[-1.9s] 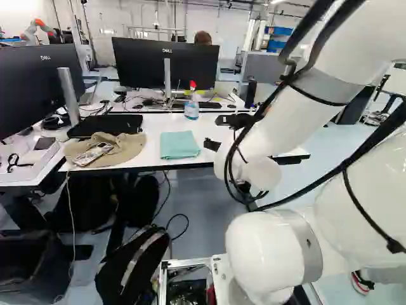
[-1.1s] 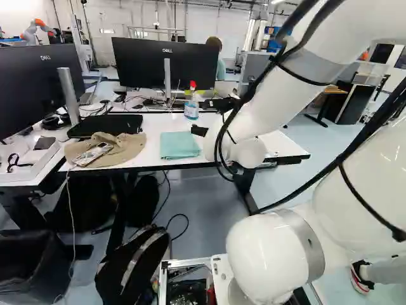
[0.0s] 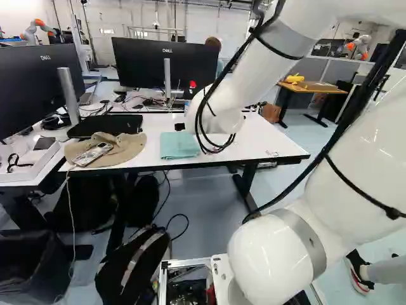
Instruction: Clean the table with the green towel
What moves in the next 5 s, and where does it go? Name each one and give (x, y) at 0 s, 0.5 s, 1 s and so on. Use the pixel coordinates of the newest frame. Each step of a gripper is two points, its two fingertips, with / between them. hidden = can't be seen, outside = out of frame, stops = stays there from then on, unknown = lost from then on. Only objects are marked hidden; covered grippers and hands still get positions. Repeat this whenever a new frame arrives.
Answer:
green towel: (179, 145) (179, 145) (179, 145) (179, 145) (179, 145) (179, 146) (179, 145) (179, 144) (184, 140) (193, 137) (202, 136)
robot's right gripper: (180, 128)/(206, 127) (173, 132)/(199, 131) (169, 129)/(194, 128) (169, 135)/(194, 134) (169, 141)/(194, 140) (170, 141)/(194, 140) (178, 142)/(184, 141) (180, 139)/(183, 139) (183, 133)/(186, 133) (193, 127)/(196, 128) (202, 127)/(205, 128)

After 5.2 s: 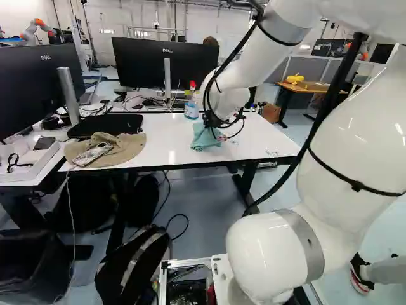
green towel: (206, 137) (215, 137) (221, 139) (221, 142) (221, 143) (220, 143) (219, 143) (221, 143) (226, 142) (233, 140) (235, 144)
robot's right gripper: (206, 128)/(209, 128) (216, 128)/(219, 129) (222, 129)/(225, 130) (221, 135)/(224, 136) (220, 138)/(224, 138) (220, 140)/(223, 140) (220, 141)/(223, 142) (221, 141)/(224, 142) (229, 139)/(232, 140) (237, 137)/(240, 138) (242, 140)/(245, 141)

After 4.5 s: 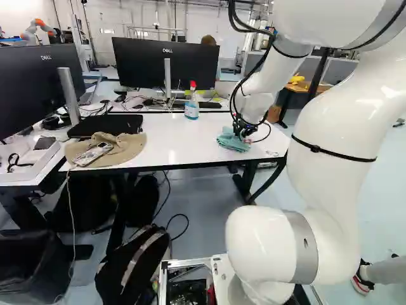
green towel: (233, 140) (235, 144) (237, 147) (233, 147) (226, 146) (220, 143) (220, 139) (224, 138) (229, 139) (235, 140) (235, 144)
robot's right gripper: (237, 137)/(240, 138) (242, 140)/(245, 141) (243, 146)/(246, 146) (235, 146)/(238, 147) (225, 145)/(229, 146) (219, 141)/(222, 141) (219, 136)/(222, 137) (226, 134)/(229, 135) (235, 134)/(238, 135) (239, 138)/(242, 139) (239, 142)/(242, 143)

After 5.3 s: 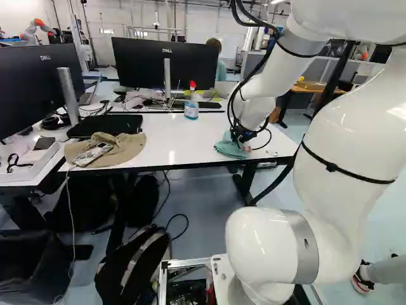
green towel: (232, 146) (225, 146) (218, 147) (218, 145) (218, 146) (220, 150) (220, 150) (225, 146) (229, 142) (238, 142) (247, 142)
robot's right gripper: (234, 143)/(237, 144) (225, 143)/(228, 144) (217, 143)/(220, 143) (218, 137)/(221, 138) (219, 137)/(222, 138) (220, 141)/(224, 141) (220, 141)/(224, 141) (221, 138)/(225, 139) (229, 132)/(232, 133) (238, 132)/(241, 132) (248, 132)/(251, 133)

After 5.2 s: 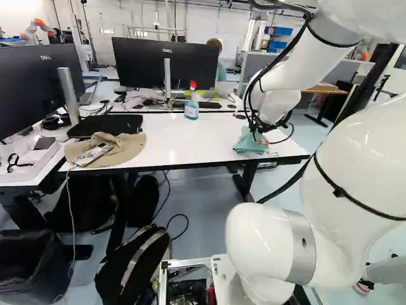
green towel: (251, 142) (260, 144) (260, 144) (259, 145) (259, 147) (258, 149) (257, 151) (258, 152) (261, 152) (270, 153) (265, 155)
robot's right gripper: (252, 132)/(255, 133) (262, 133)/(265, 135) (262, 133)/(265, 135) (261, 137)/(264, 138) (260, 141)/(263, 142) (259, 143)/(262, 144) (258, 147)/(261, 148) (257, 149)/(260, 151) (264, 149)/(267, 151) (274, 150)/(277, 152) (275, 154)/(278, 156)

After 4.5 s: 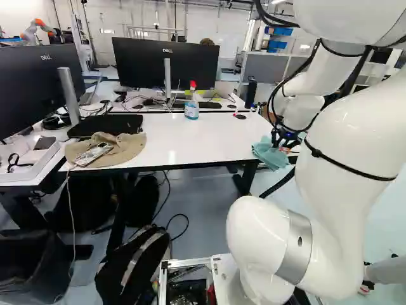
green towel: (270, 153) (265, 155) (260, 157) (255, 155) (251, 150) (250, 147) (250, 147) (249, 149) (245, 152) (242, 153) (238, 149)
robot's right gripper: (274, 150)/(277, 152) (275, 154)/(278, 156) (265, 154)/(269, 156) (255, 150)/(258, 151) (250, 145)/(253, 146) (251, 142)/(254, 143) (252, 138)/(255, 139) (249, 141)/(253, 142) (245, 143)/(248, 144) stops

